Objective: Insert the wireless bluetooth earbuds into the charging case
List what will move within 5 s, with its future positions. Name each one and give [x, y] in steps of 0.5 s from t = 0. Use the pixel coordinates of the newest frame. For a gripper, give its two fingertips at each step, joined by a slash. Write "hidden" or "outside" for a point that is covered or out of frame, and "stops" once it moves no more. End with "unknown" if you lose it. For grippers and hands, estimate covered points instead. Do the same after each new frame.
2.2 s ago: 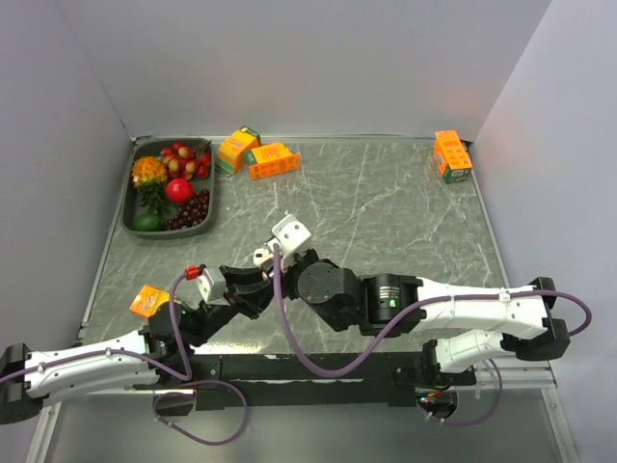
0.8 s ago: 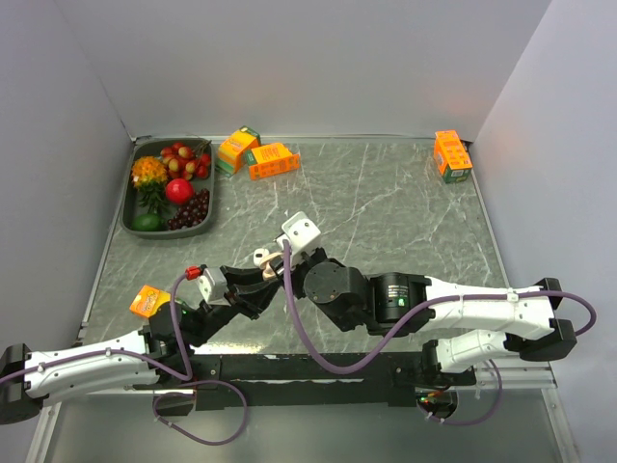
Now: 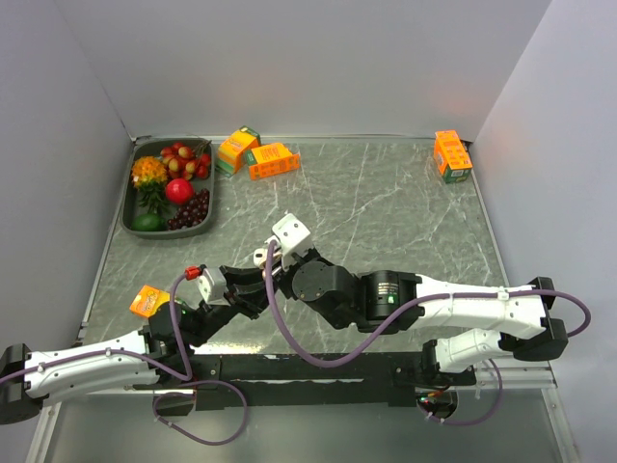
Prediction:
beige charging case: [271, 265] [271, 266] hidden hidden hidden hidden hidden hidden hidden hidden [266, 242]
robot's left gripper: [281, 267]/[286, 275] [281, 267]/[287, 275] [281, 267]/[287, 275] [281, 267]/[287, 275] [282, 268]/[288, 276] [283, 269]/[289, 276] [283, 270]/[289, 277] [283, 270]/[289, 277] [283, 269]/[289, 276] [278, 260]/[285, 267] [271, 242]/[280, 248]
robot's right gripper: [273, 264]/[288, 251] [268, 257]/[286, 242] [262, 263]/[280, 246] [274, 267]/[292, 251] [268, 266]/[287, 249] [271, 264]/[289, 248] [271, 264]/[289, 248] [273, 265]/[291, 249] [273, 265]/[292, 250] [278, 267]/[297, 253] [290, 233]/[311, 224]

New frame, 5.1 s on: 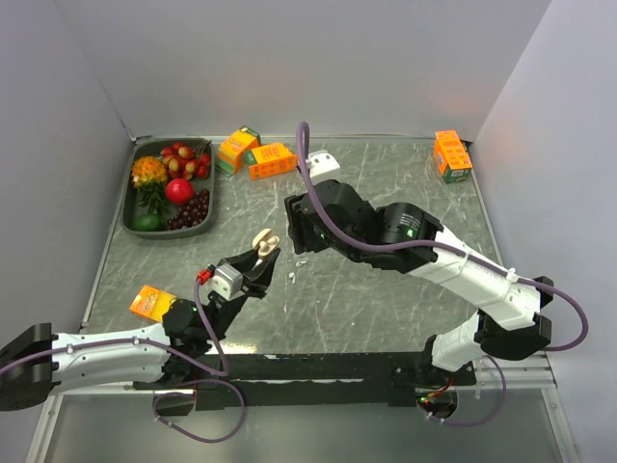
beige charging case: [266, 242] [265, 242] [265, 245] [266, 246] [266, 246] [273, 252] [284, 260] [284, 256] [284, 250] [289, 219] [298, 212]
robot's left gripper: [271, 242]/[279, 248] [270, 240]/[279, 246] [272, 242]/[281, 248] [273, 243]/[282, 249] [272, 242]/[281, 248] [273, 245]/[281, 252] [288, 260]/[295, 268] [290, 261]/[297, 269] [289, 259]/[296, 267] [294, 221]/[300, 224] [298, 218]/[304, 216]
robot's right gripper: [290, 232]/[311, 223] [272, 235]/[292, 225] [263, 237]/[283, 226] [264, 241]/[284, 230] [266, 244]/[285, 234] [281, 230]/[302, 220] [271, 230]/[290, 218] [275, 247]/[293, 236] [279, 256]/[298, 244] [331, 232]/[351, 228] [331, 249]/[351, 245]

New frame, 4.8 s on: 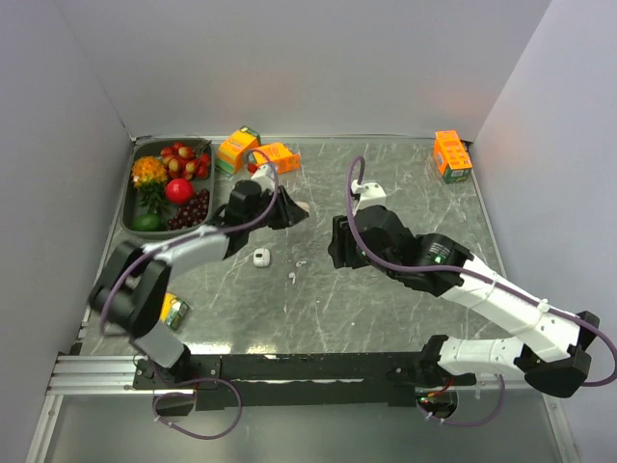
robot's left gripper: [301, 215]/[306, 215] [297, 221]/[303, 219] [293, 221]/[304, 218] [275, 230]/[287, 226] [244, 225]/[273, 217] [239, 249]/[271, 250] [244, 256]/[274, 256] [253, 257]/[267, 256] [257, 266]/[269, 257] [262, 268]/[272, 250] [239, 263]/[261, 240]
robot's right gripper: [330, 248]/[349, 243] [334, 247]/[354, 243] [337, 249]/[357, 245] [338, 248]/[358, 244] [341, 256]/[360, 252] stops

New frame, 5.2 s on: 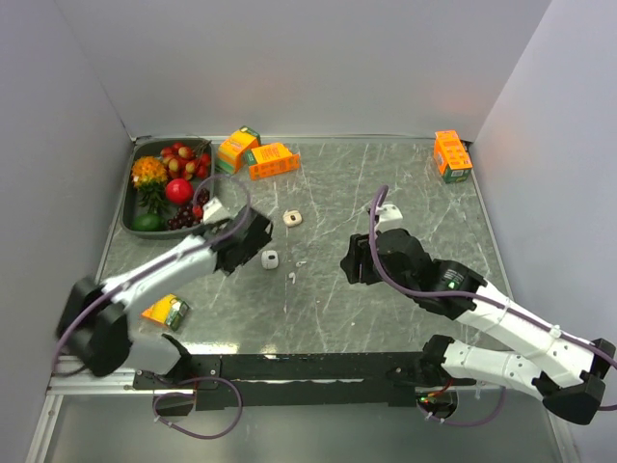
robot's left gripper: [234, 263]/[260, 241] [235, 271]/[261, 253] [222, 283]/[242, 264] [216, 290]/[236, 271] [214, 292]/[234, 273] [215, 292]/[234, 274] [215, 294]/[235, 275] [236, 274]/[267, 264] [250, 255]/[279, 253] [248, 260]/[274, 259] [251, 261]/[270, 260]
robot's right gripper: [342, 262]/[360, 258] [317, 263]/[332, 254] [276, 258]/[287, 249] [272, 255]/[283, 248] [282, 256]/[282, 255] [274, 266]/[275, 265] [268, 264]/[276, 259] [309, 228]/[323, 223] [332, 241]/[348, 236] stops

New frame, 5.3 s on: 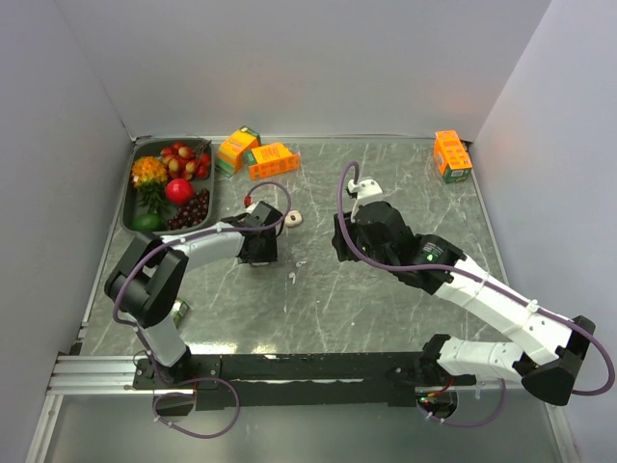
white charging case: [261, 258] [272, 261] [289, 262] [300, 263] [300, 262] [300, 262] [300, 262] [299, 261] [297, 261] [295, 261] [292, 261]
robot's left gripper: [252, 261]/[270, 260] [261, 238]/[278, 243] [284, 255]/[298, 272] [297, 257]/[311, 275] [299, 257]/[313, 277] [298, 257]/[312, 276] [297, 257]/[311, 276] [296, 256]/[310, 275] [294, 257]/[309, 275] [289, 257]/[304, 275] [283, 256]/[299, 273]
robot's right gripper: [334, 241]/[350, 235] [330, 230]/[347, 224] [315, 247]/[334, 235] [303, 266]/[322, 250] [298, 269]/[317, 254] [297, 269]/[317, 254] [299, 267]/[319, 251] [300, 265]/[320, 250] [305, 259]/[326, 244] [312, 249]/[334, 236] [298, 253]/[315, 246]

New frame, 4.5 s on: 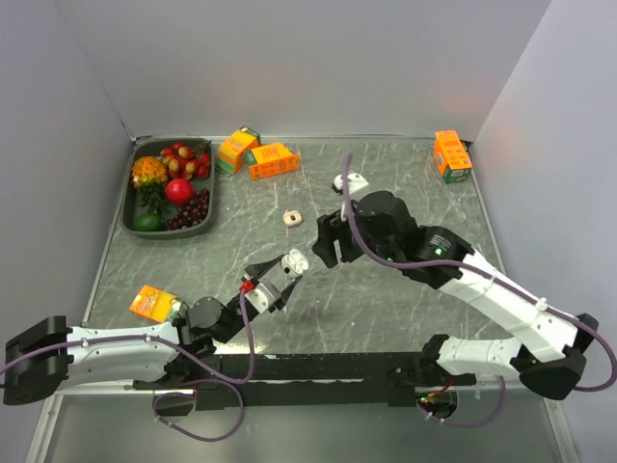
white charging case: [295, 261] [292, 261] [294, 262] [295, 262] [294, 261] [295, 260] [301, 255] [321, 254] [326, 269] [318, 273] [315, 273]
robot's left gripper: [286, 257]/[302, 275] [283, 256]/[299, 273] [287, 255]/[303, 273] [287, 255]/[303, 273] [287, 254]/[303, 272] [286, 253]/[303, 271] [279, 247]/[307, 278] [281, 253]/[302, 284] [309, 268]/[310, 298] stops
robot's right gripper: [314, 247]/[336, 234] [296, 253]/[312, 246] [290, 254]/[301, 250] [295, 249]/[299, 248] [294, 250]/[301, 247] [298, 252]/[299, 251] [305, 249]/[305, 248] [324, 242]/[325, 240] [329, 257]/[330, 255] [320, 263]/[320, 261] [314, 264]/[315, 262]

